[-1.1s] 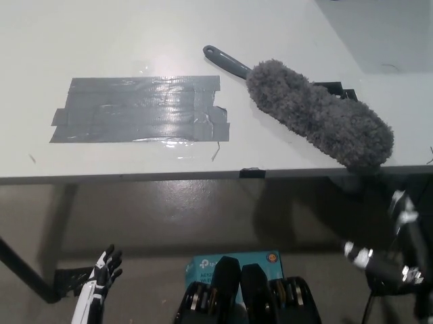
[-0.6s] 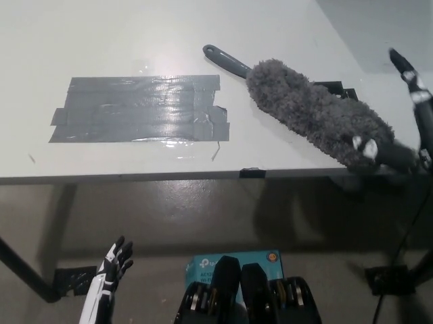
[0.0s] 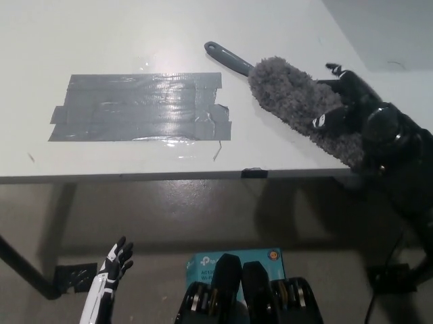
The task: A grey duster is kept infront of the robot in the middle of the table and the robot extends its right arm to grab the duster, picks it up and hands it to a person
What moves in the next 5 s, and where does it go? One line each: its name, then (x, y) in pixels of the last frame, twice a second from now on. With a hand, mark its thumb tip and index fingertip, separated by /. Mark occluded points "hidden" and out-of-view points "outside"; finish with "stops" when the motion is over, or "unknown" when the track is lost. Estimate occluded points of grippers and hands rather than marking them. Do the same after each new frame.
grey fluffy duster: (310, 107) (308, 108) (310, 104) (315, 101) (310, 107) (291, 123) (273, 148) (265, 165) (264, 162) (262, 146) (259, 136)
left robot hand: (124, 237)/(132, 244) (125, 235)/(133, 241) (126, 232)/(134, 238) (127, 229)/(134, 235) (127, 227)/(135, 233) (127, 227)/(135, 234) (128, 227)/(135, 234) (127, 227)/(135, 234) (128, 225)/(135, 232) (127, 222)/(135, 229) (127, 217)/(135, 224)
right robot hand: (311, 126)/(326, 65) (306, 134)/(314, 83) (315, 126)/(317, 86) (323, 121)/(322, 96) (312, 129)/(314, 112) (291, 146)/(294, 134) (274, 169)/(276, 161) (266, 180)/(267, 174) (263, 174)/(263, 168) (262, 157)/(259, 151) (261, 144)/(255, 140)
human hand: outside outside outside outside outside outside outside outside outside (229, 1)/(213, 4) (236, 18)/(218, 27)

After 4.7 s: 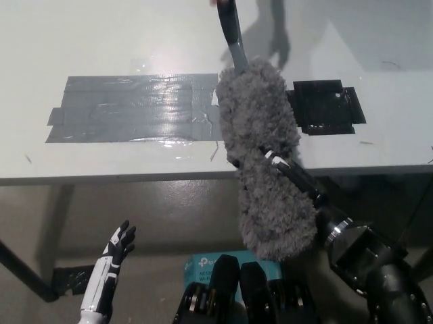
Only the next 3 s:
grey fluffy duster: (261, 140) (258, 133) (252, 94) hidden hidden hidden hidden
left robot hand: (127, 221)/(135, 227) (127, 215)/(135, 221) (128, 213)/(135, 220) (127, 212)/(135, 218) (128, 213)/(135, 220) (128, 218)/(135, 225) (126, 219)/(133, 226)
right robot hand: (261, 149)/(257, 144) (261, 141)/(253, 137) (286, 136)/(249, 122) (309, 162)/(269, 137) (313, 231)/(304, 185) (326, 246)/(336, 197) (335, 244)/(357, 192)
human hand: (229, 1)/(213, 4) (241, 29)/(222, 42) (241, 15)/(226, 31) outside outside outside outside

